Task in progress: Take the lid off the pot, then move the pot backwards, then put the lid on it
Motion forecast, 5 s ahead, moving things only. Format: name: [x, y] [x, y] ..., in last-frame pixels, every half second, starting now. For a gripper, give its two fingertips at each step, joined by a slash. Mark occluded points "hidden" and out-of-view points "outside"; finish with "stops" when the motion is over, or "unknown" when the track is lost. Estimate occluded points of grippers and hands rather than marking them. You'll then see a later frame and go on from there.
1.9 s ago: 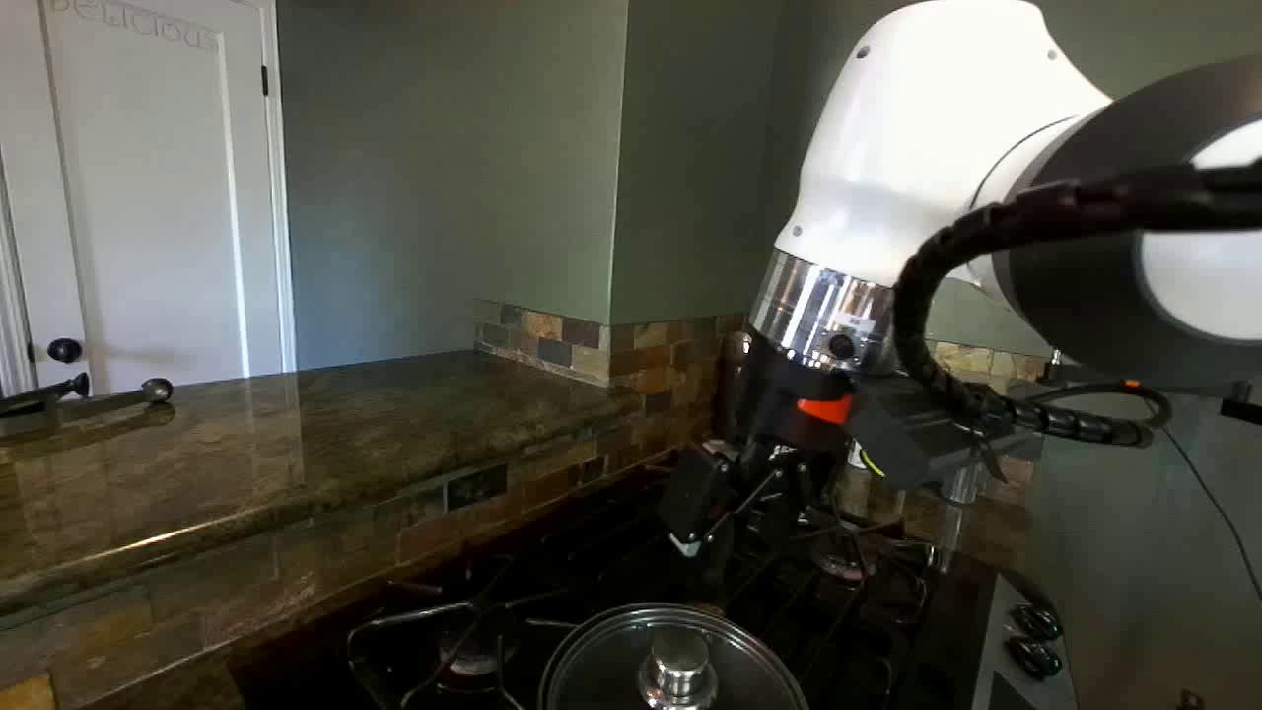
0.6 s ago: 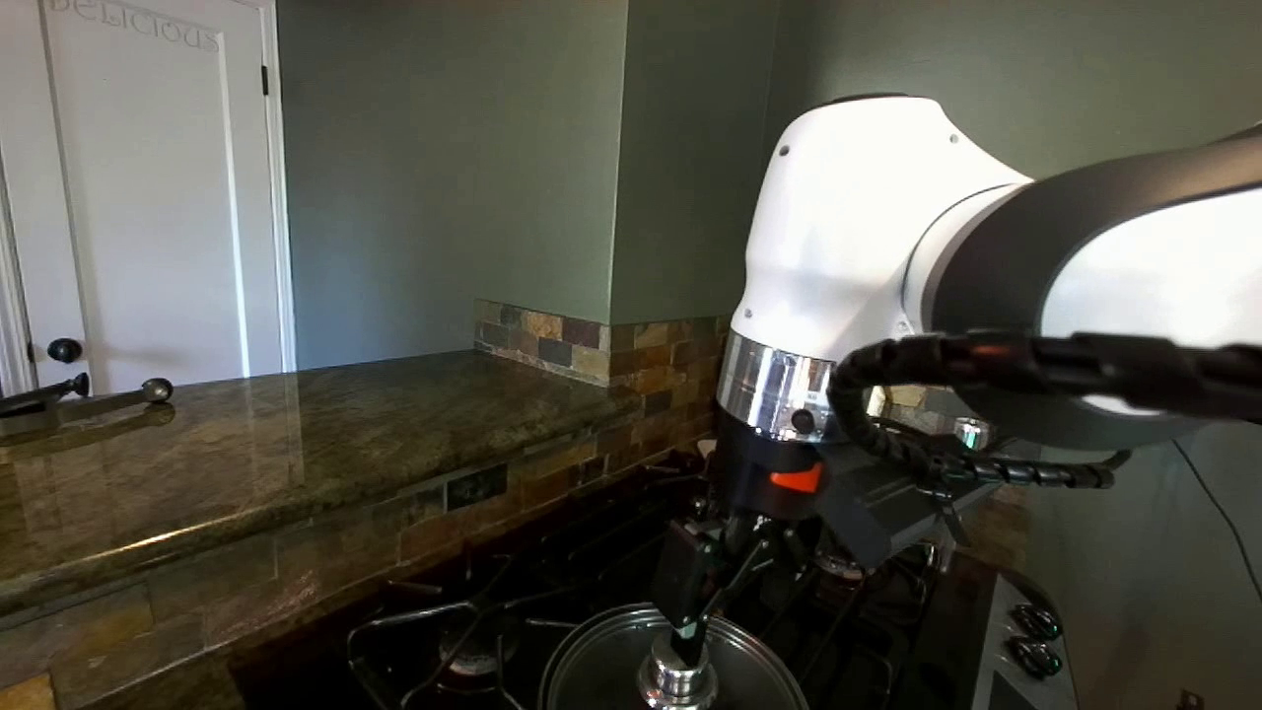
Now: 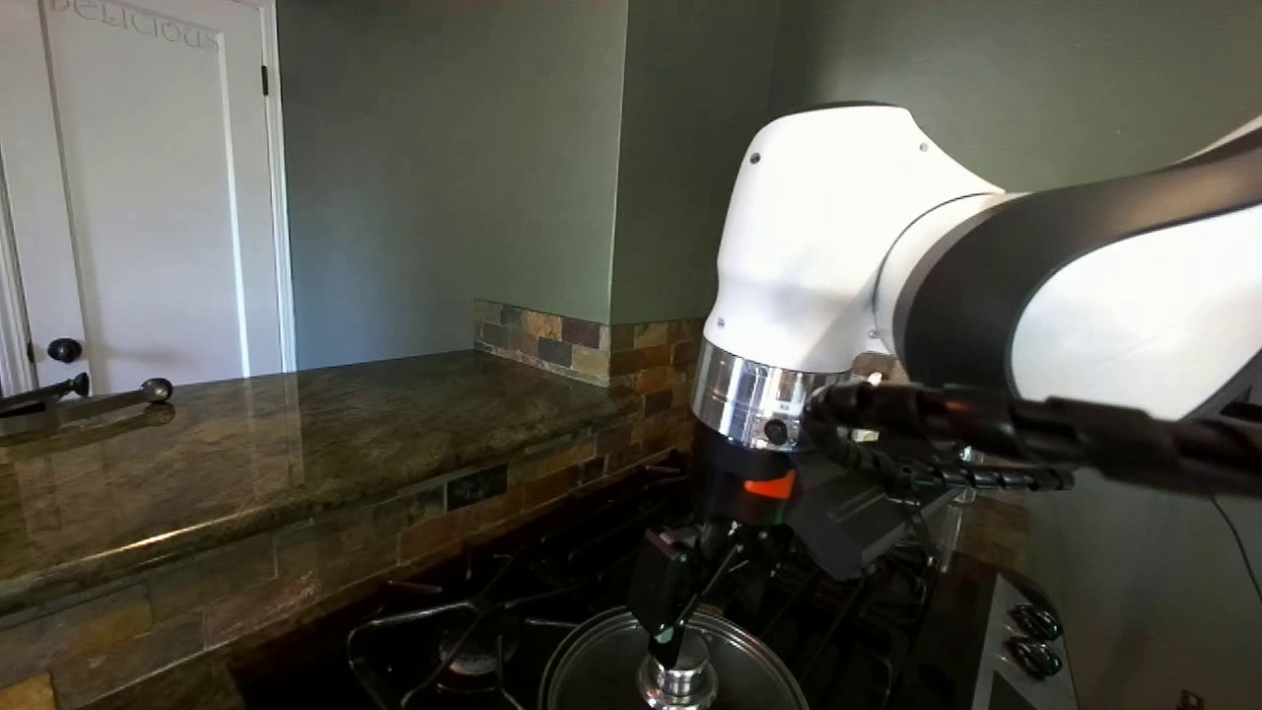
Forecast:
glass lid with metal knob: [674, 698] [674, 698] [674, 698] [674, 698] [676, 698] [680, 695] [689, 657] [722, 632] [782, 620] [839, 607] [847, 607]
gripper: [746, 602]/[668, 655] [734, 617]/[657, 678] [717, 640]/[664, 684] [717, 626]/[643, 682] [701, 647]/[661, 678] [702, 639]/[662, 669] [709, 596]/[669, 619] [740, 570]/[700, 588] [814, 556]/[770, 569] [858, 556]/[809, 561] [865, 558]/[817, 562]

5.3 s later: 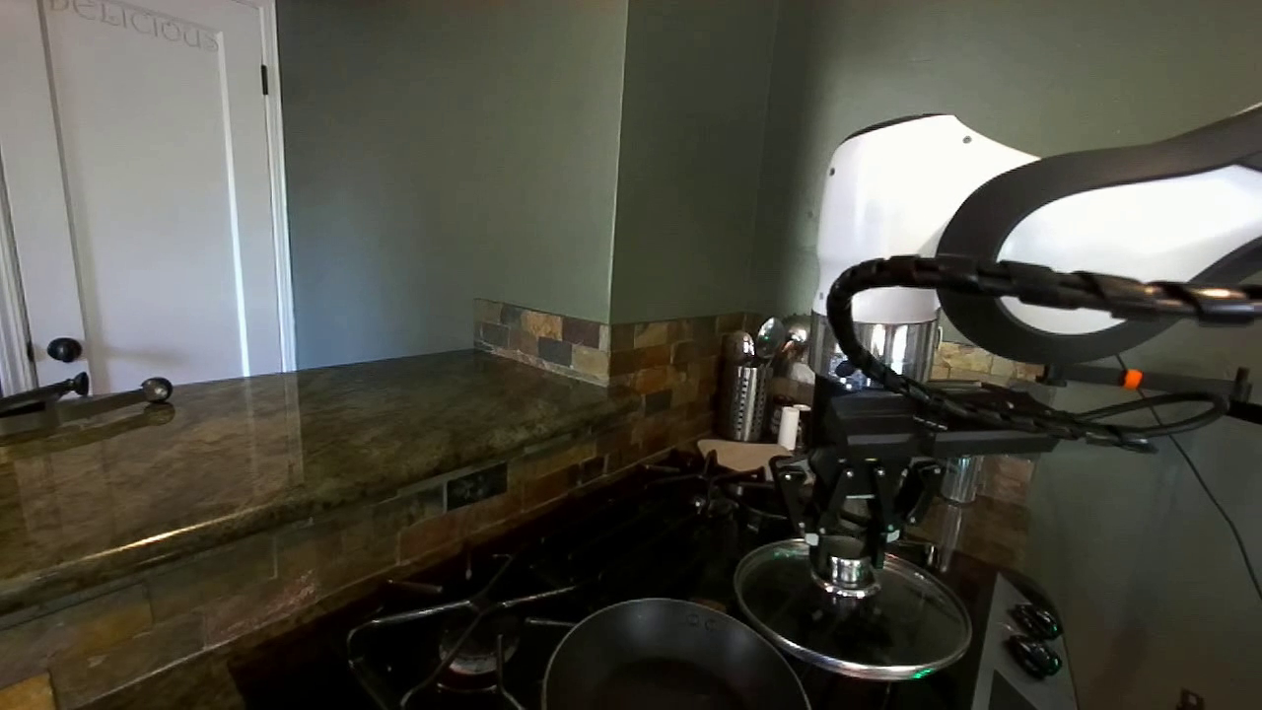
glass lid with metal knob: [852, 607] [861, 596] [841, 580] [837, 576] [832, 579] [820, 586] stops
gripper: [871, 560]/[822, 563] [881, 553]/[833, 554] [852, 538]/[808, 537] [859, 543]/[816, 544] [848, 546]/[807, 546] [838, 557]/[797, 554] [846, 552]/[783, 545] [844, 526]/[765, 516] [824, 537]/[744, 529] [802, 553]/[722, 550] [774, 555]/[696, 556]

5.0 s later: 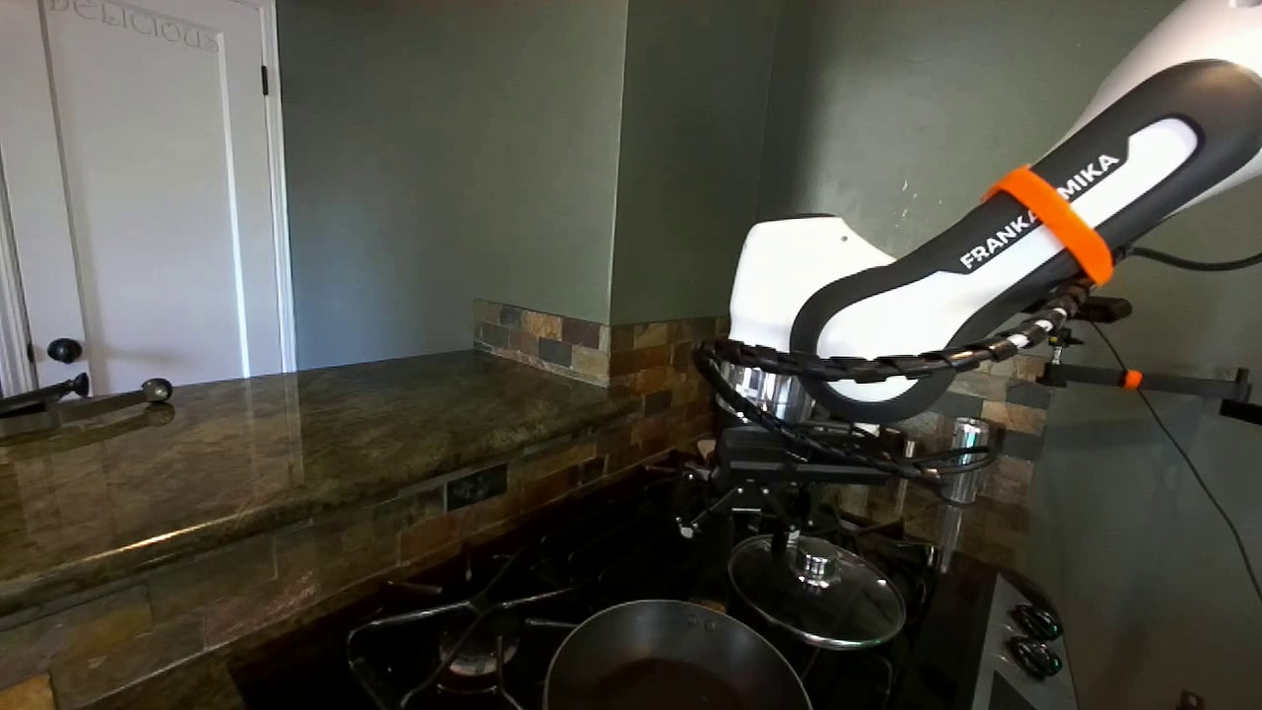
dark frying pan: [676, 696] [676, 696] [708, 704] [718, 706] [718, 706] [715, 704] [703, 692] [668, 664] [626, 641] [608, 629] [590, 620]
gripper: [774, 555]/[696, 556] [757, 569]/[687, 573] [734, 583]/[698, 586] [754, 578]/[678, 584] [756, 588]/[674, 596] [736, 612]/[691, 617] [731, 605]/[689, 606] [732, 594]/[691, 587] [710, 583]/[671, 571] [704, 579]/[666, 567] [693, 574]/[657, 561]

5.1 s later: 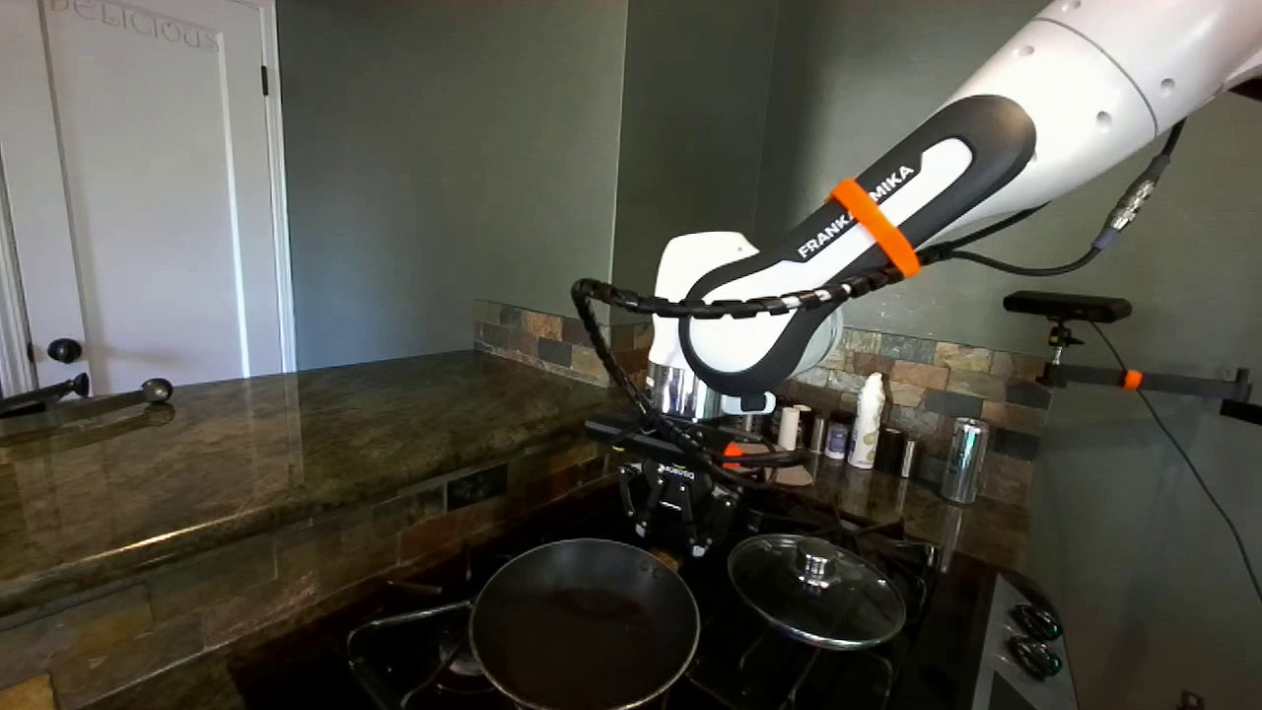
dark frying pan: [588, 619] [549, 603] [510, 595] stops
gripper: [689, 572]/[653, 558] [656, 565]/[624, 551] [622, 563]/[593, 548] [616, 556]/[587, 542] [625, 555]/[584, 535] [639, 530]/[582, 503] [677, 499]/[614, 474] [759, 483]/[683, 475] [815, 488]/[747, 497] [837, 502]/[784, 519] [846, 513]/[802, 535]

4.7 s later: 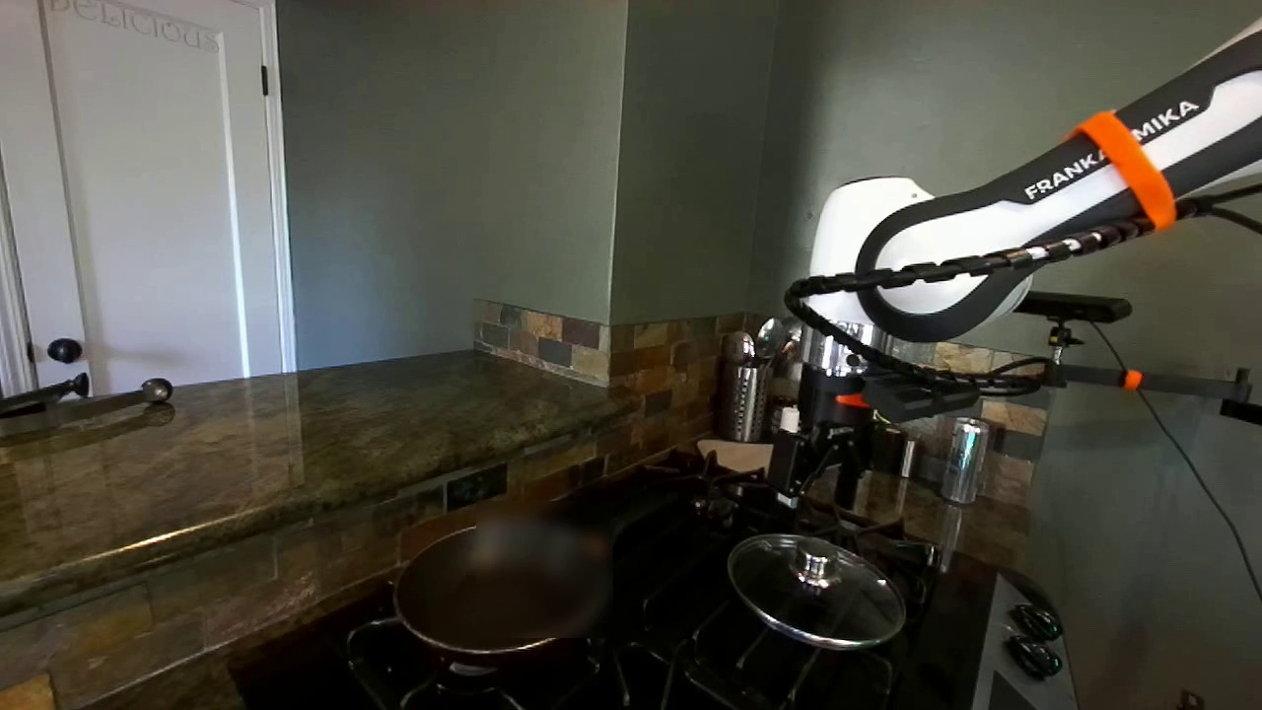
glass lid with metal knob: [816, 590] [816, 590] [816, 590] [816, 590] [816, 590] [816, 590] [818, 588] [816, 588] [809, 586] [792, 568] [767, 527]
gripper: [842, 507]/[793, 526] [846, 517]/[804, 539] [847, 520]/[805, 543] [849, 530]/[807, 554] [851, 533]/[807, 556] [847, 546]/[805, 568] [837, 549]/[802, 567] [827, 553]/[801, 566] [821, 553]/[798, 564] [804, 534]/[779, 544] [779, 492]/[753, 502]

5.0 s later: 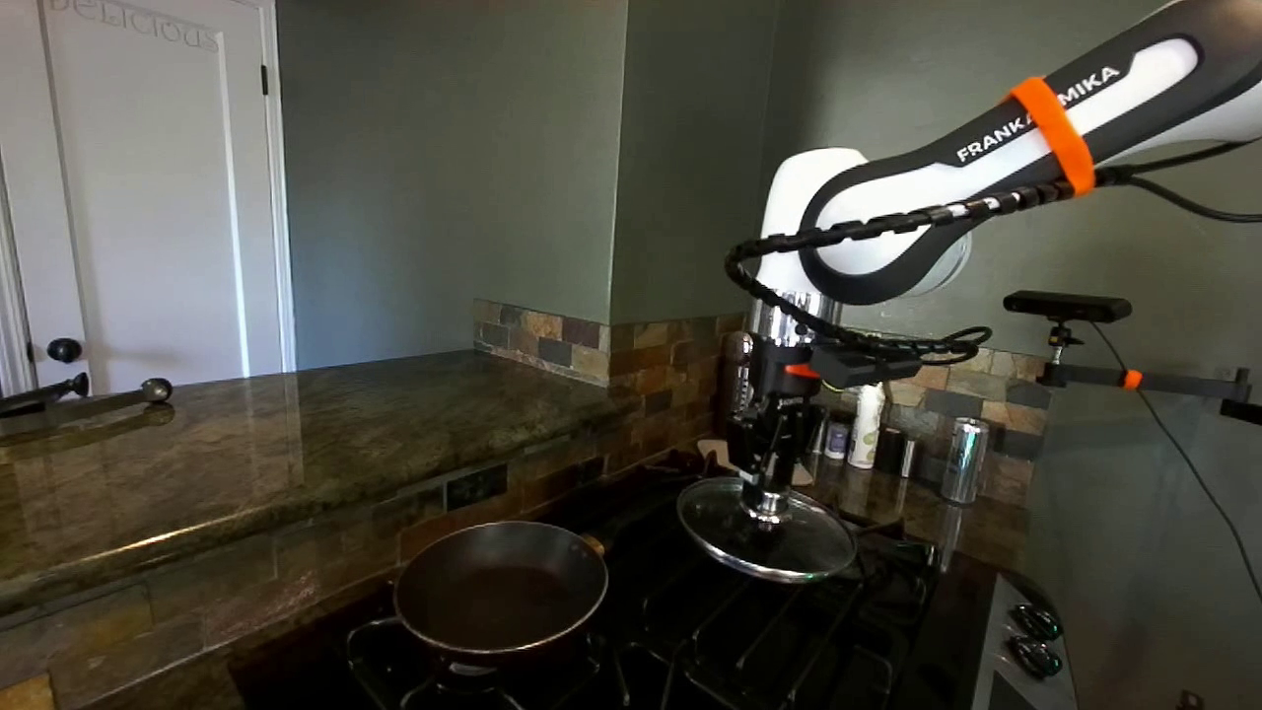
glass lid with metal knob: [767, 527] [693, 505] [667, 506] [640, 520] [581, 531] [530, 546] [504, 562] [502, 574] [497, 585] stops
gripper: [779, 492]/[753, 502] [710, 465]/[681, 475] [683, 467]/[652, 478] [667, 477]/[636, 488] [603, 493]/[570, 505] [555, 501]/[521, 515] [528, 516]/[494, 533] [524, 525]/[492, 545] [520, 536]/[486, 557] [529, 506]/[464, 541] [530, 505]/[466, 539]

